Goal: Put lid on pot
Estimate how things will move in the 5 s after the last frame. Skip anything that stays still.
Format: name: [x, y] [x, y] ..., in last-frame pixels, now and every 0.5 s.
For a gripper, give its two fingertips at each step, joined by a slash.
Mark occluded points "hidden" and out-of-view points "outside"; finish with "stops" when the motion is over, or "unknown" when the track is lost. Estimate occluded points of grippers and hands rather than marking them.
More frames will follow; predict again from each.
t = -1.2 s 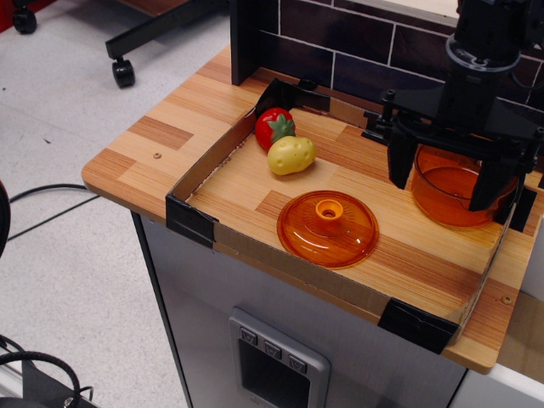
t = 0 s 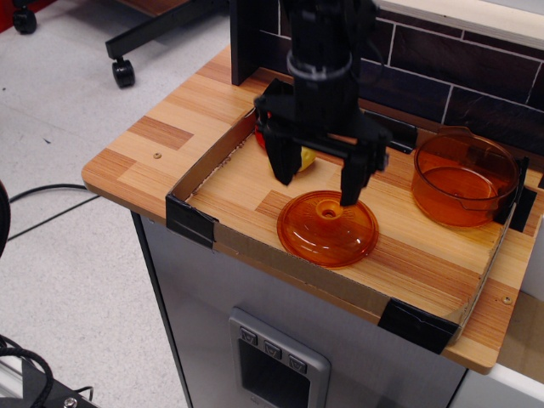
orange transparent lid: [328, 228] [333, 230] [347, 217] [374, 183] [402, 149] [446, 175] [463, 167] [468, 164] stops
black robot gripper: [285, 183]/[348, 204] [297, 207]/[351, 226] [318, 208]/[365, 224] [350, 175]/[393, 186] [382, 143]/[422, 148] [427, 169]/[465, 177] [446, 163]/[482, 170] [451, 160]/[494, 168] [441, 160]/[510, 174] [433, 147]/[509, 161] [419, 135]/[499, 148]

